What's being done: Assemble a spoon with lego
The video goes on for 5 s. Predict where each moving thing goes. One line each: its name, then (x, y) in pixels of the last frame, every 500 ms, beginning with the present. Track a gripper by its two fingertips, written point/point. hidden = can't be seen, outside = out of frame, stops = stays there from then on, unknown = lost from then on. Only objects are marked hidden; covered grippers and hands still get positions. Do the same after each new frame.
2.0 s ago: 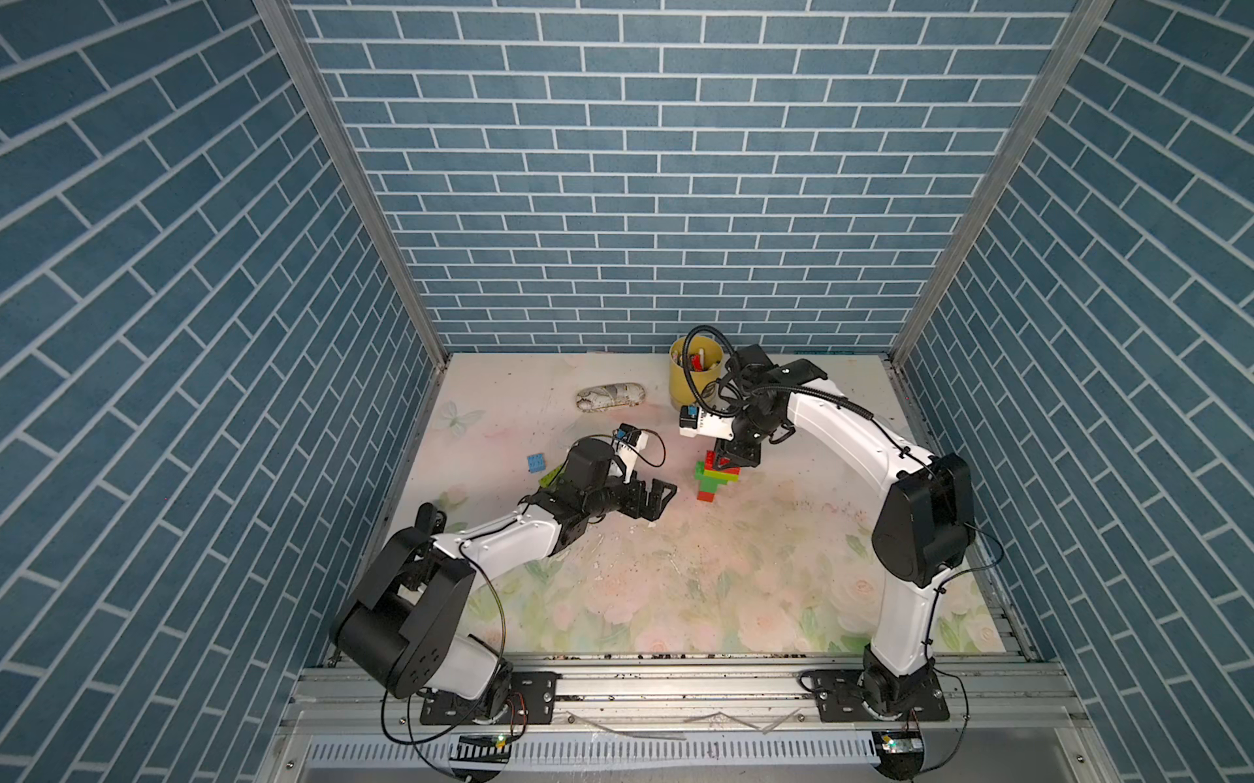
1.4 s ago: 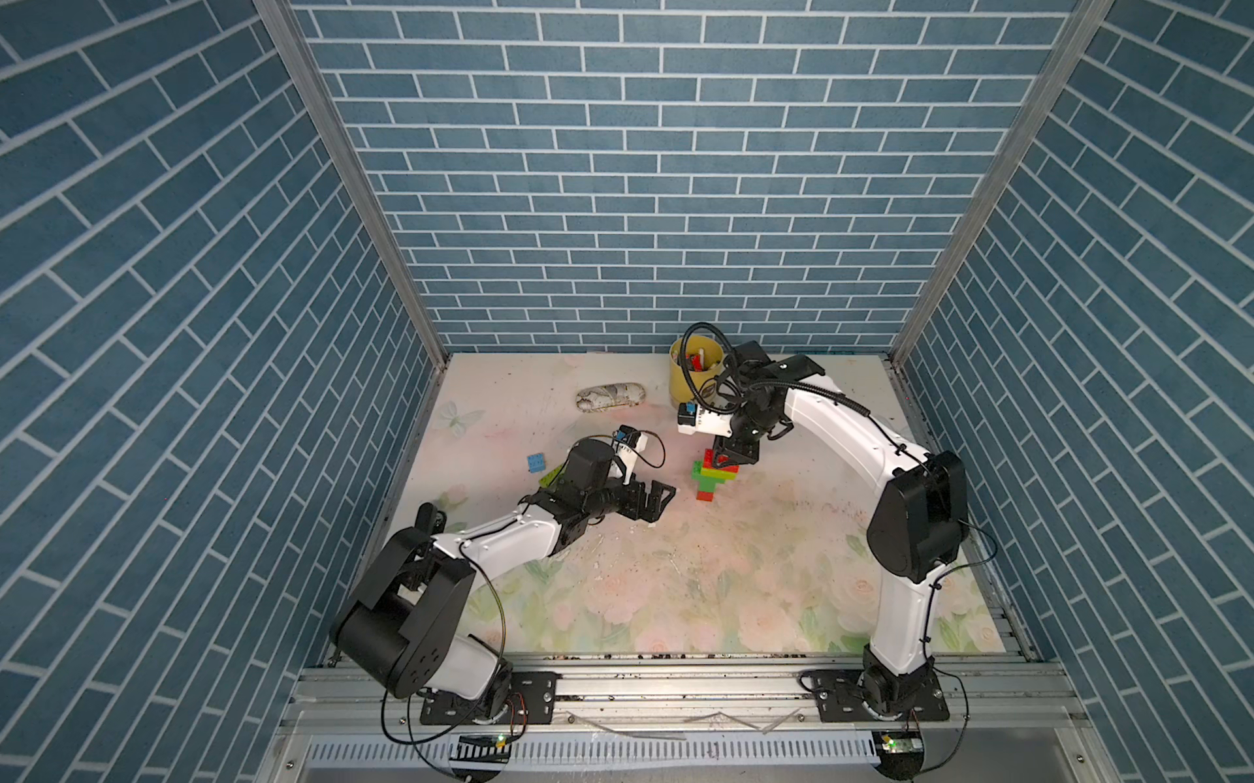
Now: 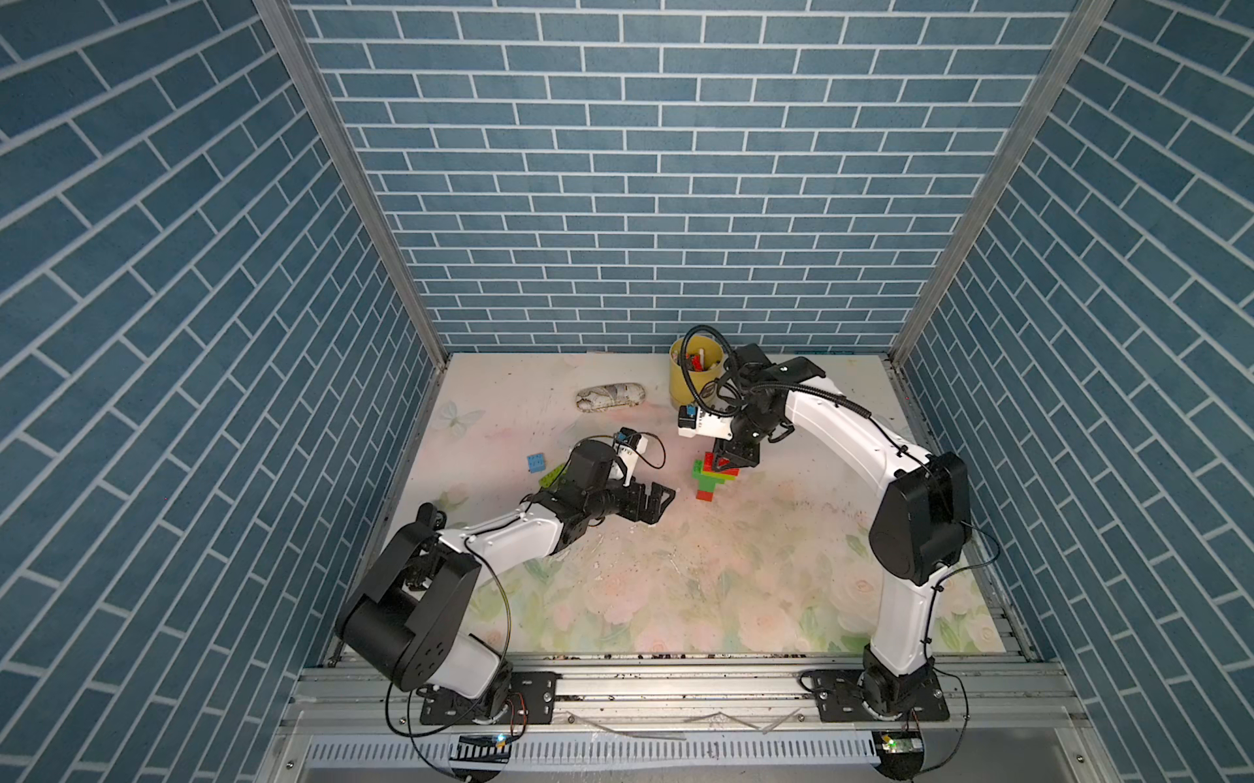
robot's left gripper: (636, 481)/(674, 495) (636, 481)/(673, 494) (636, 481)/(673, 495) (636, 482)/(673, 495) (636, 482)/(673, 495) (635, 482)/(672, 496) (634, 482)/(672, 495) (633, 481)/(670, 494) (640, 478)/(676, 491) (649, 483)/(683, 492) (663, 477)/(696, 485)

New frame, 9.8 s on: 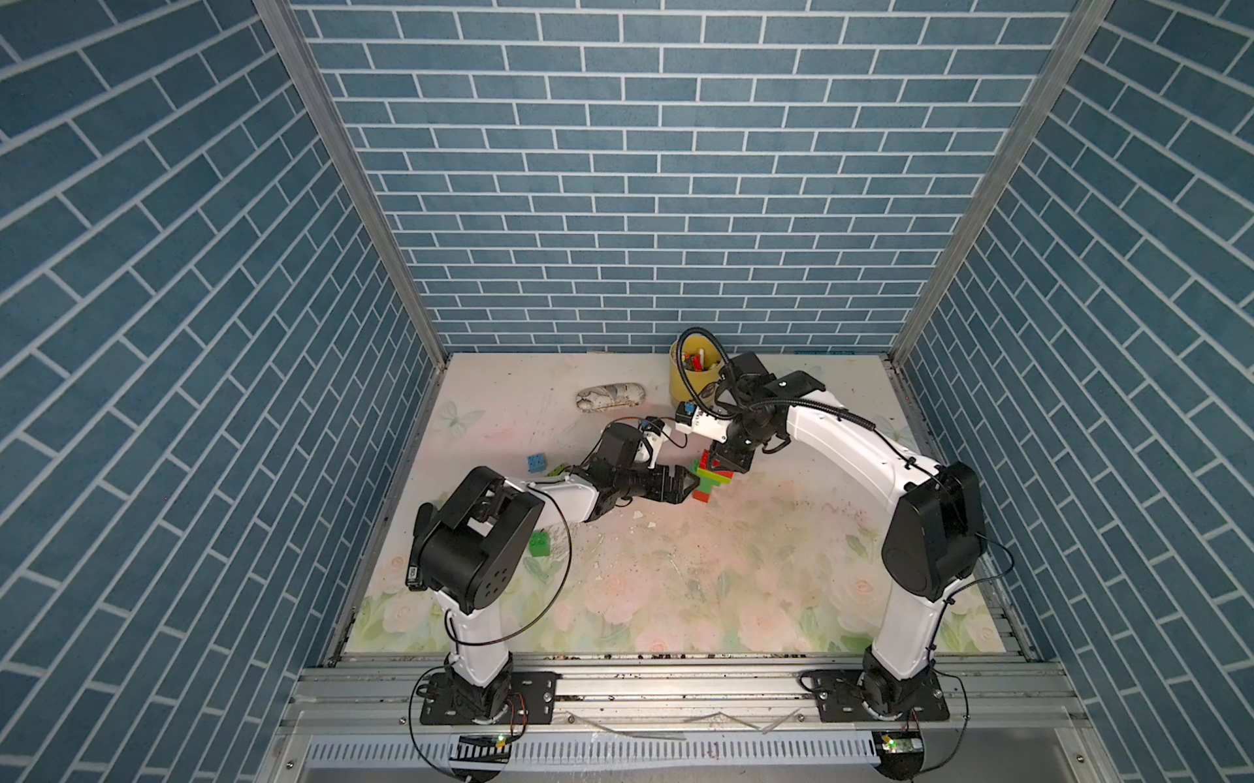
robot's left gripper: (665, 474)/(698, 481) (665, 474)/(698, 481) (665, 474)/(698, 481) (666, 474)/(698, 481) (665, 476)/(698, 483) (661, 475)/(695, 482) (573, 466)/(620, 469) (516, 539)/(562, 539) (526, 541)/(556, 542) (531, 542)/(547, 542) (566, 465)/(582, 472)
robot's right gripper: (709, 468)/(714, 455) (709, 469)/(713, 456) (709, 470)/(712, 457) (708, 467)/(712, 455) (707, 474)/(712, 458) (704, 479)/(715, 445) (708, 453)/(733, 414) (719, 430)/(753, 400) (721, 424)/(756, 394) (722, 423)/(756, 393) (775, 412)/(814, 421)

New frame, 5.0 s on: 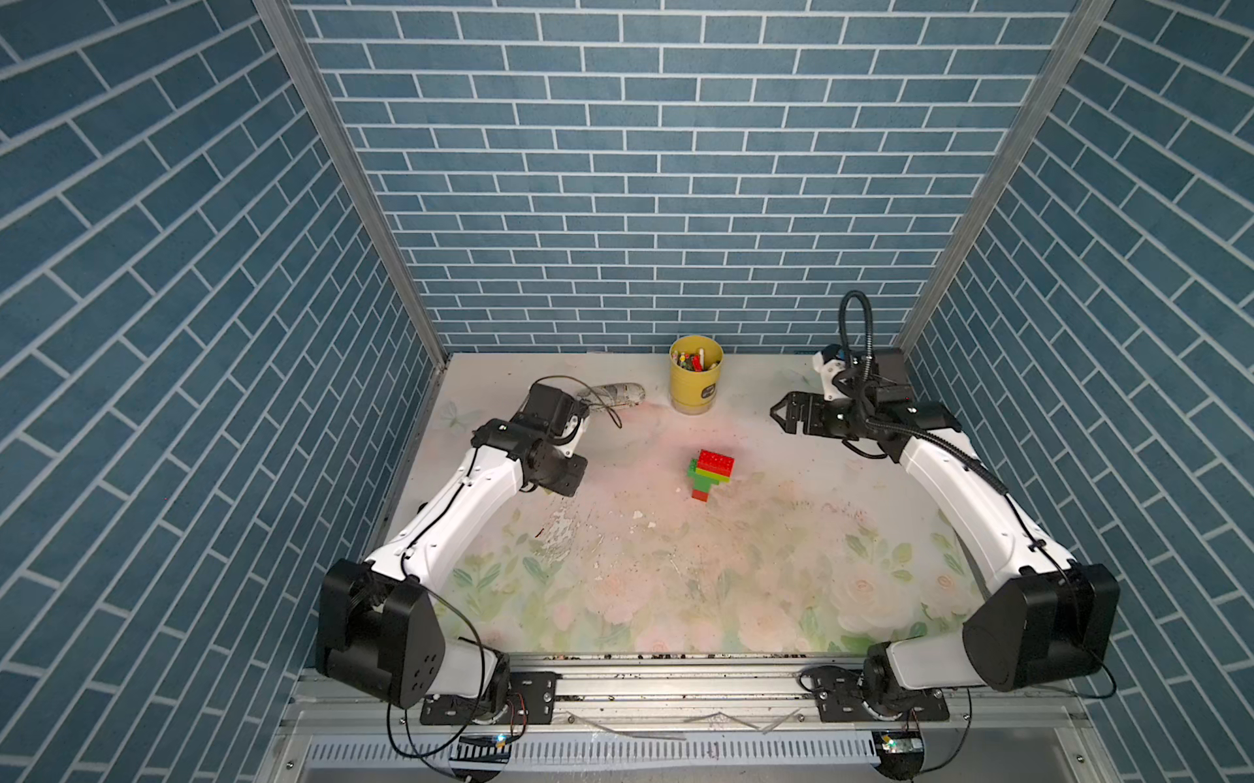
robot's left gripper: (560, 474)/(576, 480) (665, 434)/(668, 450) (683, 449)/(680, 464) (687, 447)/(683, 461) (692, 444)/(688, 459) (694, 451)/(690, 465) (695, 452)/(690, 466) (695, 453)/(689, 466) (697, 454)/(690, 467) (698, 453)/(690, 467) (708, 457)/(697, 476)
robot's right gripper: (771, 412)/(811, 417) (761, 454)/(777, 487) (735, 447)/(746, 479) (717, 451)/(728, 481) (715, 454)/(725, 481) (713, 456)/(722, 481) stops

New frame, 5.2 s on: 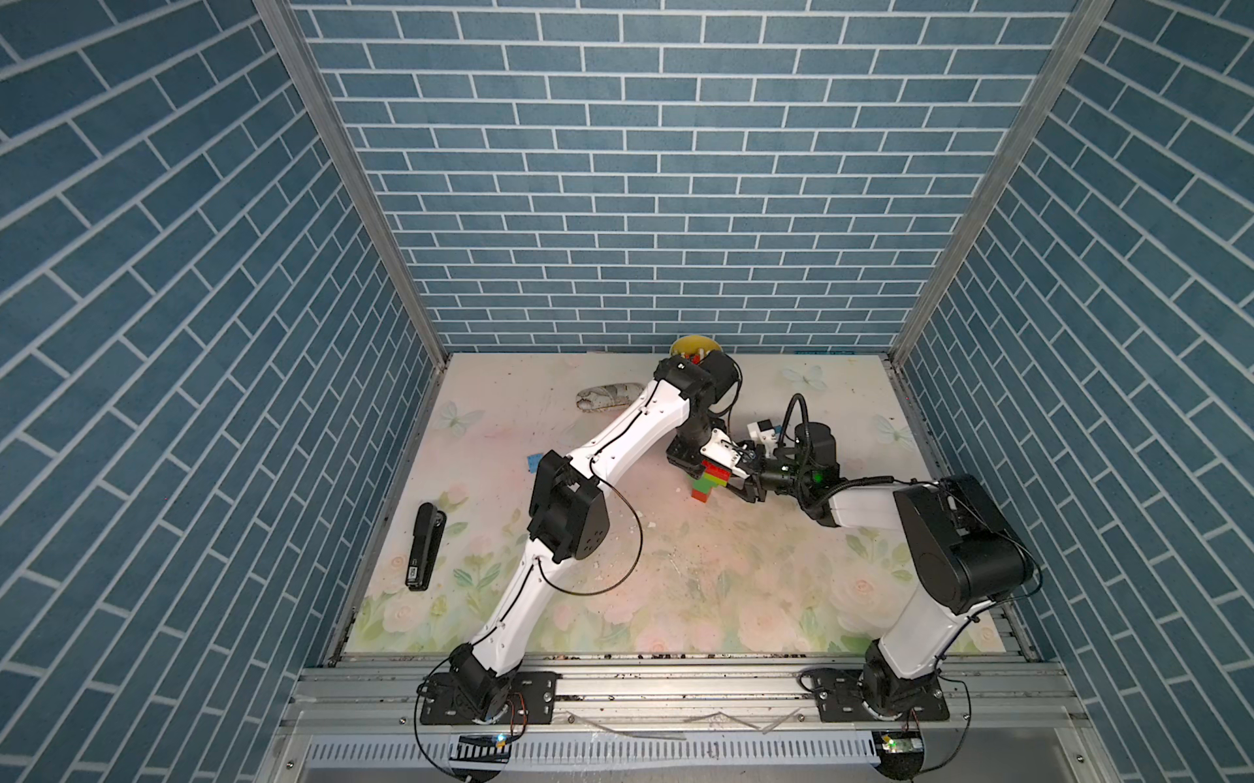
robot's left gripper: (711, 454)/(697, 478) (720, 429)/(703, 460) (713, 420)/(696, 452) (711, 422)/(694, 453) (716, 424)/(699, 456) (718, 422)/(702, 454) (720, 422)/(703, 454) (720, 421)/(703, 454) (727, 405)/(710, 442) (630, 363)/(651, 401) (511, 487)/(558, 480)
robot's right gripper: (707, 458)/(714, 478) (707, 458)/(714, 478) (707, 459)/(714, 479) (707, 460)/(714, 479) (709, 458)/(716, 478) (709, 458)/(718, 482) (710, 458)/(721, 487) (714, 453)/(726, 483) (728, 448)/(740, 478) (753, 419)/(779, 440) (751, 422)/(779, 442)

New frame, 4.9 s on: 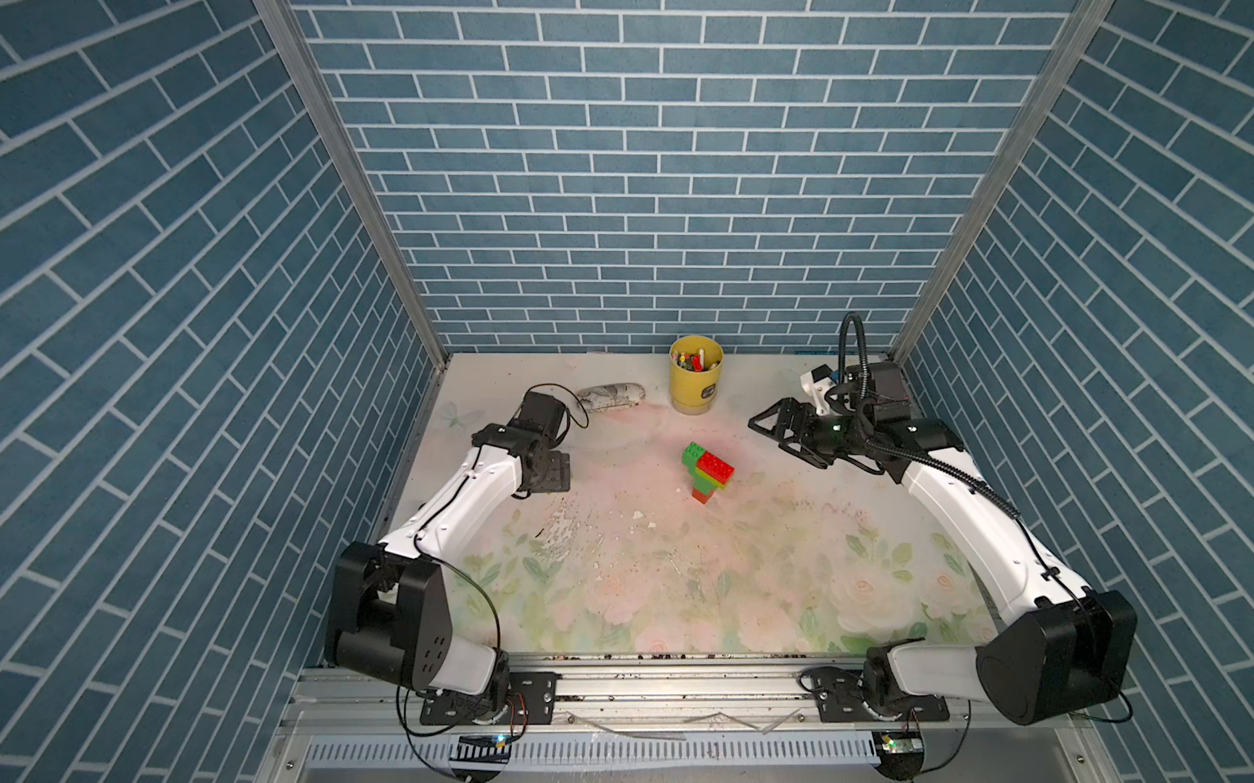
long lime lego brick: hidden (556, 480) (582, 491) (588, 493) (588, 493) (588, 493) (588, 493) hidden hidden (592, 491) (617, 444)
robot's left gripper: (507, 479)/(555, 478) (533, 475)/(575, 462) (574, 487)/(614, 477) (504, 465)/(544, 441) (454, 501)/(491, 467) (454, 499)/(491, 464) (454, 499)/(491, 465) (454, 499)/(491, 465) (453, 499)/(490, 465) (454, 499)/(491, 465) (473, 489)/(512, 459)
robot's right gripper: (751, 423)/(780, 443) (751, 424)/(780, 444) (745, 409)/(775, 428) (654, 424)/(695, 419) (589, 486)/(620, 471) (579, 493)/(611, 480) (567, 490)/(602, 476) (574, 496)/(604, 483) (583, 494)/(602, 485) (584, 492)/(597, 486) (599, 466)/(612, 458)

